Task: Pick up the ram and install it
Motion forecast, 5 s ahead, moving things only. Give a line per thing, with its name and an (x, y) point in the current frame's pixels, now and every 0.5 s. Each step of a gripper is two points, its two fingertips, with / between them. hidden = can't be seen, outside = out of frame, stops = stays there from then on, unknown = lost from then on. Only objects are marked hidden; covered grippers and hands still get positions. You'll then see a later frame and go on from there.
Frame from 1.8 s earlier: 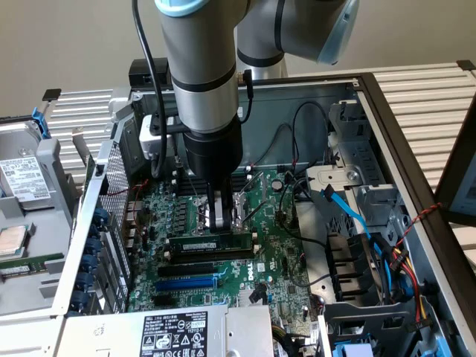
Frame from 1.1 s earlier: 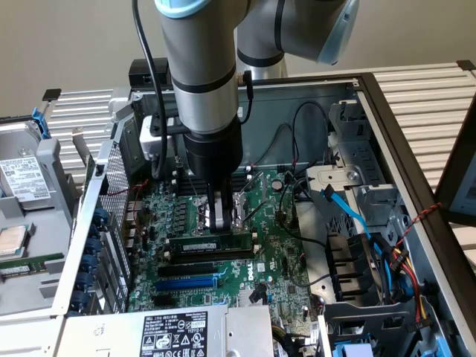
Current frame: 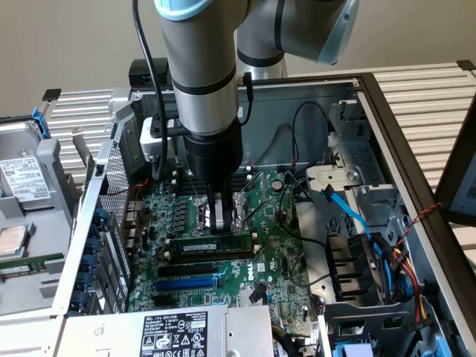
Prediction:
black two-finger gripper: (225, 243)/(225, 240) (226, 246)/(225, 236) (226, 248)/(225, 234) (226, 248)/(225, 234) (226, 245)/(225, 233) (226, 239)/(225, 229) (225, 234)/(225, 225) stops

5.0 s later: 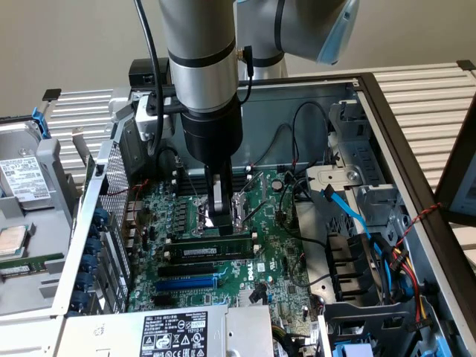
black two-finger gripper: (225, 235)/(225, 227) (225, 233)/(225, 228) (225, 232)/(225, 229) (226, 232)/(226, 229) (227, 232)/(227, 230) (230, 235)/(230, 232) (232, 238)/(232, 235) (232, 239)/(232, 236) stops

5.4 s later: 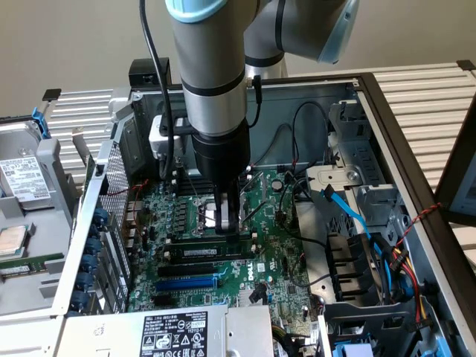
black two-finger gripper: (232, 242)/(232, 239) (222, 242)/(222, 239) (213, 242)/(213, 239) (203, 241)/(203, 238) (196, 241)/(196, 238) (193, 242)/(193, 239) (193, 243)/(193, 240) (193, 243)/(193, 240) (193, 243)/(193, 240) (192, 237)/(192, 234) (196, 232)/(196, 229)

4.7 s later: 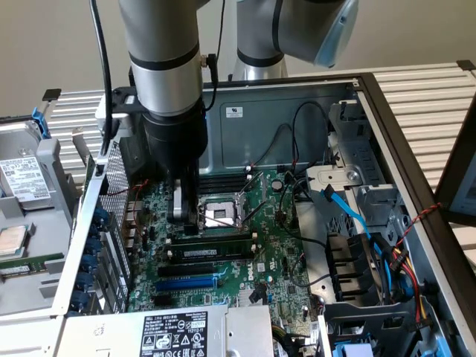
black two-finger gripper: (191, 235)/(191, 232) (199, 230)/(199, 227) (204, 228)/(204, 225) stops

